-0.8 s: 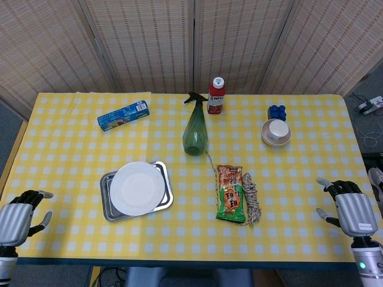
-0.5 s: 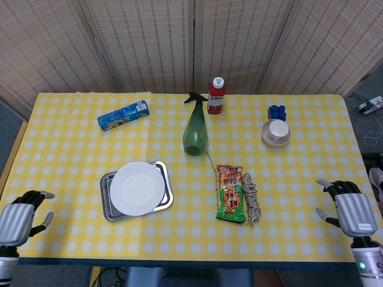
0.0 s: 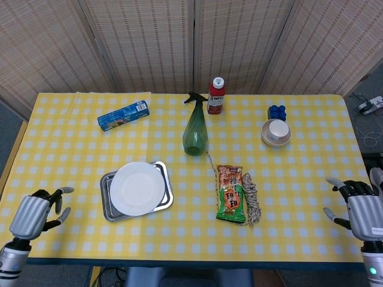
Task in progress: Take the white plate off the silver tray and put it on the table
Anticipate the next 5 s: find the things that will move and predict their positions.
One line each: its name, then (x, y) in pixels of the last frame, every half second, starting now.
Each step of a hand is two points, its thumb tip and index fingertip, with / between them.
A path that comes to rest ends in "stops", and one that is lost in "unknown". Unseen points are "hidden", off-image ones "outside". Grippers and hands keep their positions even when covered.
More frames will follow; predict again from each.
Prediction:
left hand: (69, 209)/(73, 190) (101, 208)/(104, 187) (108, 211)/(114, 196) (112, 211)/(118, 197) (114, 211)/(122, 198) (117, 211)/(124, 199) (120, 210)/(127, 198) (121, 209)/(129, 196) (122, 207)/(130, 196) (124, 205)/(129, 198) (126, 206)/(129, 200)
right hand: (325, 209)/(327, 179) (334, 208)/(339, 178) (336, 208)/(341, 178) (335, 208)/(340, 178) (334, 209)/(339, 178) (333, 209)/(337, 178) (333, 209)/(337, 178) (333, 208)/(336, 178) stops

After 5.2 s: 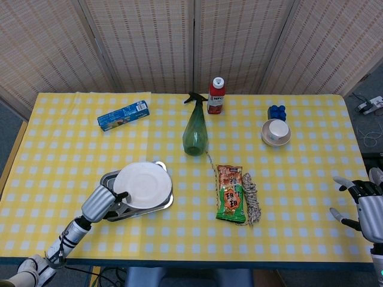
white plate: (142, 185) (142, 187) (141, 182) (136, 168) (133, 151) (133, 143) (127, 138) (122, 139) (118, 142) (113, 144) (107, 150)
left hand: (127, 206)/(129, 200) (125, 203)/(128, 197) (122, 198)/(125, 191) (117, 181)/(119, 177) (117, 163)/(119, 159) (122, 153)/(124, 148) (118, 146)/(119, 142) (110, 149)/(112, 133) (103, 153)/(104, 129) (92, 154)/(93, 129) (79, 156)/(79, 131)

